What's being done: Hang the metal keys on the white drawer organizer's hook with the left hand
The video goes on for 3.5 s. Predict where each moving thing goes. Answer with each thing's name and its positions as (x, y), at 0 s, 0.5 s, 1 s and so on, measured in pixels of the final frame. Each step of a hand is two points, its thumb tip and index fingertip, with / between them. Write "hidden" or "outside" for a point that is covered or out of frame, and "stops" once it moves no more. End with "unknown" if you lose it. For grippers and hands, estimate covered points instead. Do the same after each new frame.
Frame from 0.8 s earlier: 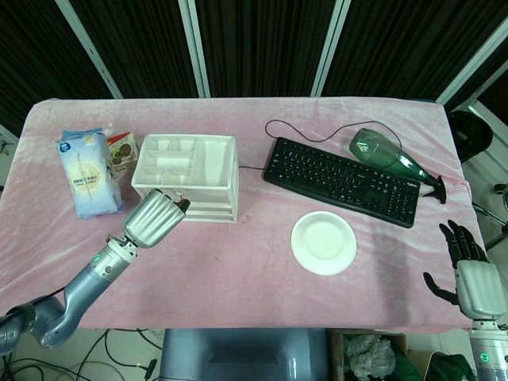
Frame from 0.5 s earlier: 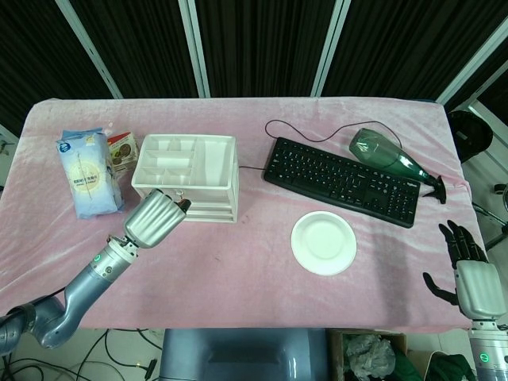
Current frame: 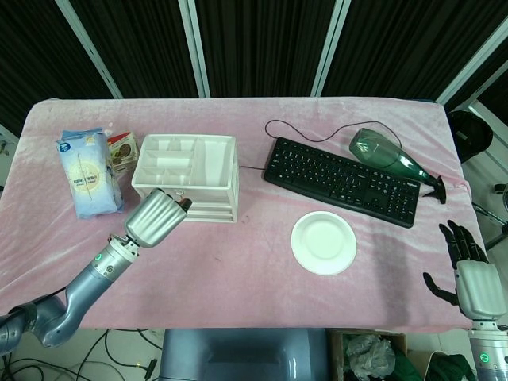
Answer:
left hand: (181, 205)/(178, 202) (183, 205)/(179, 202) (183, 204)/(180, 201) (183, 204)/(180, 201) (182, 203)/(179, 200) (181, 204)/(181, 199) (169, 214)/(176, 199) (125, 240)/(140, 206)

